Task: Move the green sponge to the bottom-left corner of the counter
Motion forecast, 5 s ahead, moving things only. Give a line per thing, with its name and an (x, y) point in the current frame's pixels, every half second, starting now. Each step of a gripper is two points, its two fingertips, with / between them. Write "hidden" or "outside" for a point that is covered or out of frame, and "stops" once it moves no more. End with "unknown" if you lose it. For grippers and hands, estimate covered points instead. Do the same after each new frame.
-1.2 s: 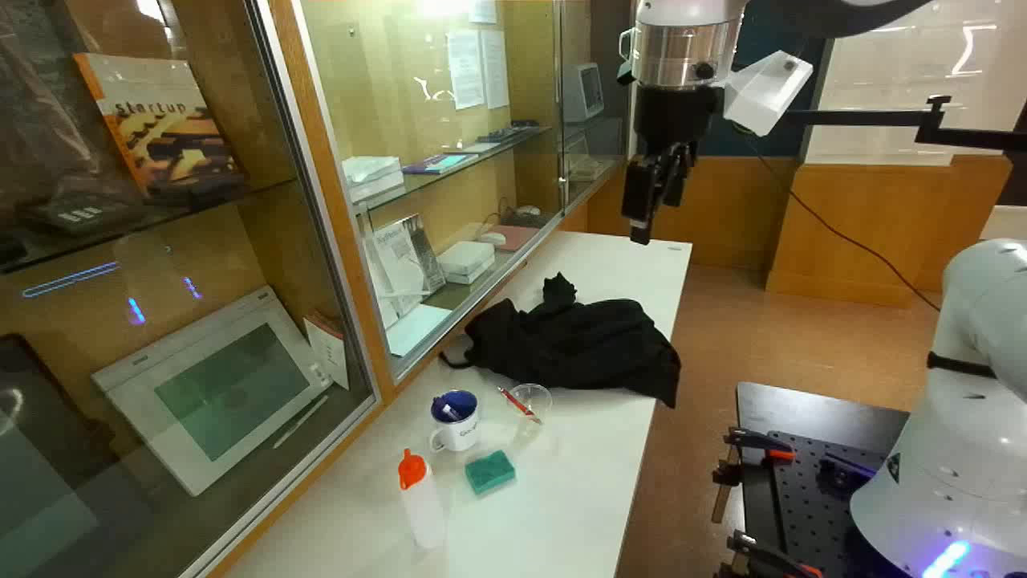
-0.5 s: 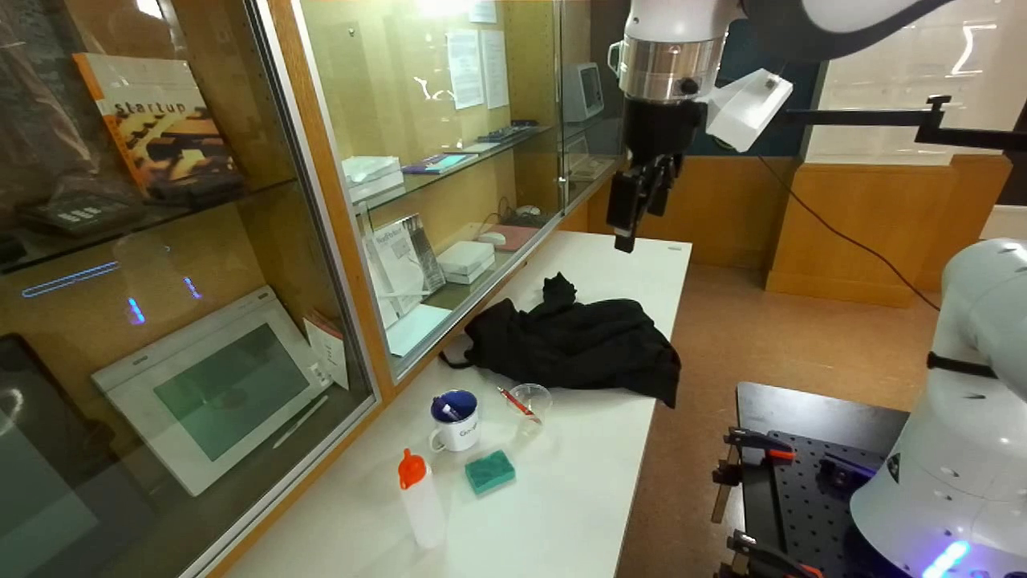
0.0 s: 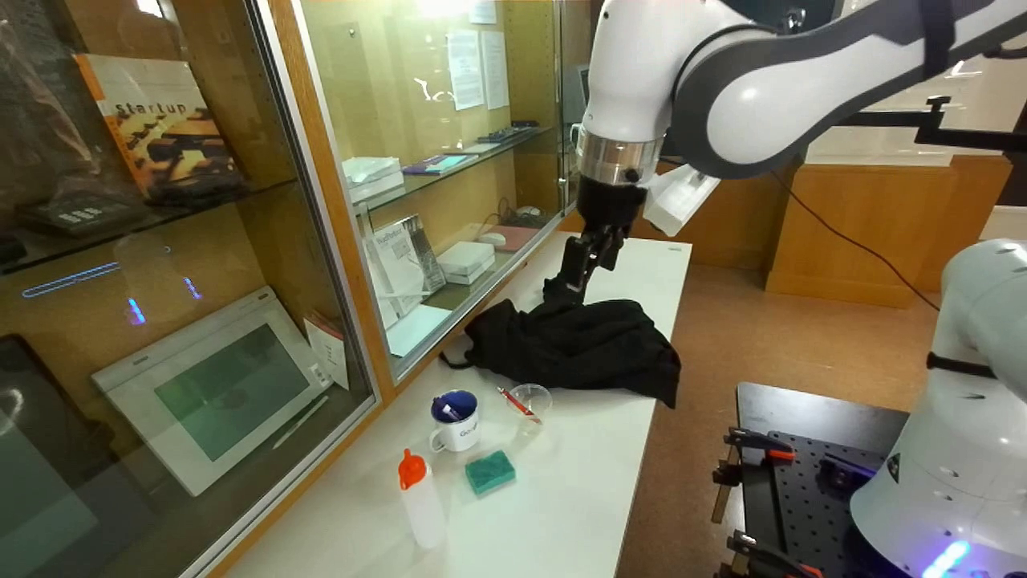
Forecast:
green sponge: (489, 472) (489, 472) (489, 472) (489, 472) (489, 472) (489, 472) (488, 472) (487, 472) (493, 480) (511, 511) (531, 547)
gripper: (602, 269)/(574, 299) (584, 317)/(557, 347) (575, 341)/(546, 372) (571, 362)/(539, 389) (547, 416)/(514, 440) (532, 442)/(497, 465) (522, 447)/(489, 469) (507, 462)/(491, 472) (495, 469)/(493, 470) (527, 497)/(526, 500) (533, 551)/(533, 555)

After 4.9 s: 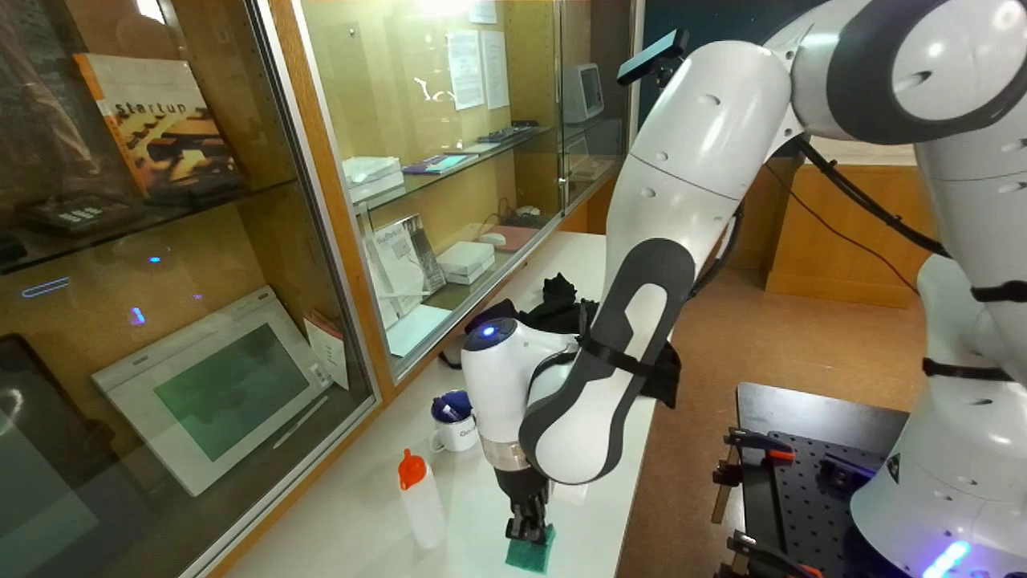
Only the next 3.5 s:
gripper: (538, 533)/(537, 537) outside outside outside outside outside outside outside

